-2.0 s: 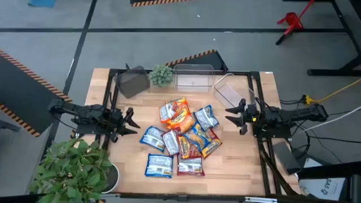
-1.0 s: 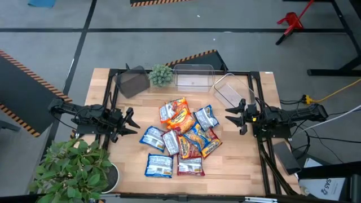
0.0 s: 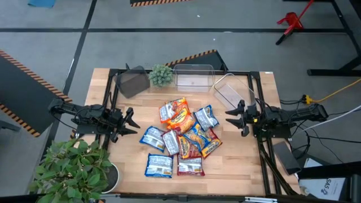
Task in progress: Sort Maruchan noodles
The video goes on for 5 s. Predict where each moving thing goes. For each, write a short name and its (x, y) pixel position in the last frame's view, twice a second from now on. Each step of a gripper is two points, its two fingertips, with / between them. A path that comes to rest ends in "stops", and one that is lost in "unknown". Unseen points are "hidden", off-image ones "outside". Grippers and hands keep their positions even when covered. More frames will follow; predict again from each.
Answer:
blue noodle packet: (197, 136) (197, 136) (197, 136) (197, 136) (197, 136) (197, 136) (197, 136) (197, 137) (196, 137) (191, 116) (181, 87)
robot's left gripper: (139, 128)/(137, 133) (142, 110)/(142, 114) (137, 102)/(137, 105) (117, 85)/(115, 88) (131, 93)/(128, 97) (136, 97)/(133, 104) (137, 99)/(134, 105) (138, 98)/(135, 105) (138, 96)/(135, 103) (138, 97)/(135, 103) (137, 89)/(136, 94)
robot's right gripper: (226, 119)/(225, 113) (234, 110)/(232, 105) (253, 89)/(251, 86) (236, 89)/(238, 83) (210, 119)/(212, 109) (201, 137)/(204, 127) (199, 142)/(202, 132) (200, 140)/(202, 135) (201, 139)/(201, 139) (195, 119)/(195, 119) (185, 76)/(185, 76)

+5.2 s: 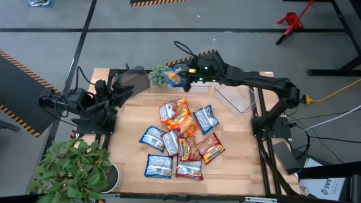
blue noodle packet: (175, 76) (171, 94) (171, 94) (171, 94) (170, 95) (170, 95) (162, 96) (149, 91) (140, 85) (135, 81) (135, 82)
robot's right gripper: (176, 73)/(176, 73) (164, 76)/(164, 76) (169, 95)/(172, 87) (168, 103)/(171, 93) (172, 101)/(174, 92) (172, 100)/(172, 99) (168, 96)/(168, 96) (148, 84)/(148, 84) (138, 75)/(138, 75) (138, 73)/(138, 73) (138, 72)/(142, 66)

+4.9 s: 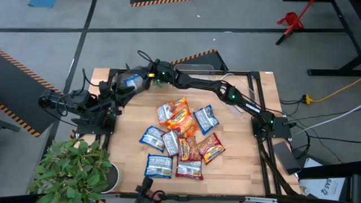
robot's left gripper: (135, 88)/(135, 93) (132, 86)/(136, 90) (133, 83)/(139, 87) (139, 84)/(143, 88) (132, 76)/(138, 79) (132, 77)/(137, 80) (130, 82)/(136, 83) (129, 81)/(136, 82) (128, 84)/(137, 84) (133, 83)/(140, 83) (143, 86)/(143, 86)
robot's right gripper: (138, 72)/(141, 67) (156, 51)/(161, 41) (176, 53)/(180, 42) (181, 58)/(185, 48) (182, 60)/(186, 50) (182, 61)/(186, 51) (168, 73)/(172, 65) (169, 79)/(171, 71) (169, 82)/(171, 74) stops

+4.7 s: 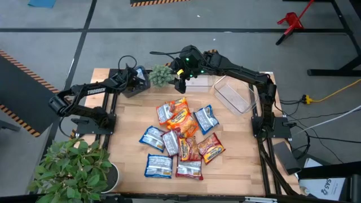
blue noodle packet: (137, 78) (140, 82) (141, 85) stops
robot's left gripper: (136, 84)/(139, 84) (143, 84)/(143, 84) (137, 77)/(139, 77) (139, 85)/(140, 85) (144, 79)/(146, 79) (143, 78)/(144, 78) stops
robot's right gripper: (169, 83)/(171, 74) (169, 82)/(171, 74) (169, 83)/(171, 74) (169, 82)/(171, 74) (171, 87)/(172, 78) (203, 112)/(206, 105) (201, 126)/(206, 120) (206, 120)/(211, 113) (203, 122)/(210, 115) (204, 122)/(213, 116) (202, 123)/(206, 120)

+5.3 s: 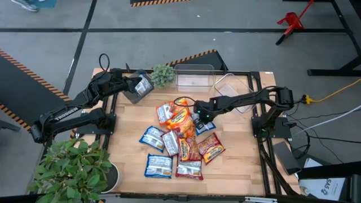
blue noodle packet: (202, 121) (183, 108) (165, 94) (146, 81) (139, 83) (135, 84) (136, 83) (137, 85) (138, 88) (140, 86) (139, 85)
robot's left gripper: (141, 78)/(142, 78) (141, 78)/(142, 79) (141, 78)/(142, 79) (137, 77)/(137, 78) (131, 76)/(131, 77) (130, 76)/(131, 77) (132, 80)/(133, 81) (131, 79)/(132, 80) (132, 84)/(134, 85) (140, 91)/(141, 91) (136, 94)/(136, 94)
robot's right gripper: (202, 120)/(202, 120) (196, 106)/(196, 106) (170, 85)/(170, 85) (145, 79)/(145, 79) (136, 79)/(136, 79) (134, 85)/(135, 83) (133, 87)/(136, 81) (133, 80)/(136, 73) (144, 87)/(146, 80) (160, 79)/(163, 71) (164, 80)/(167, 72)

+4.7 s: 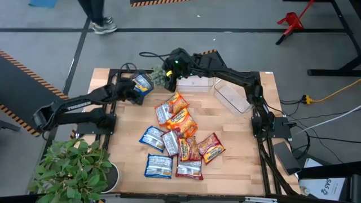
robot's left gripper: (140, 93)/(141, 93) (135, 93)/(135, 93) (142, 86)/(142, 86) (137, 90)/(137, 90) (140, 93)/(140, 93) (143, 86)/(143, 86) (143, 80)/(143, 80) stops
robot's right gripper: (162, 79)/(165, 71) (165, 81)/(168, 73) (165, 81)/(168, 73) (165, 82)/(168, 74) (168, 84)/(170, 76) (173, 93)/(175, 85) (186, 119)/(186, 113) (190, 117)/(193, 111) (183, 119)/(186, 114) (183, 123)/(185, 119) (184, 121)/(184, 121)

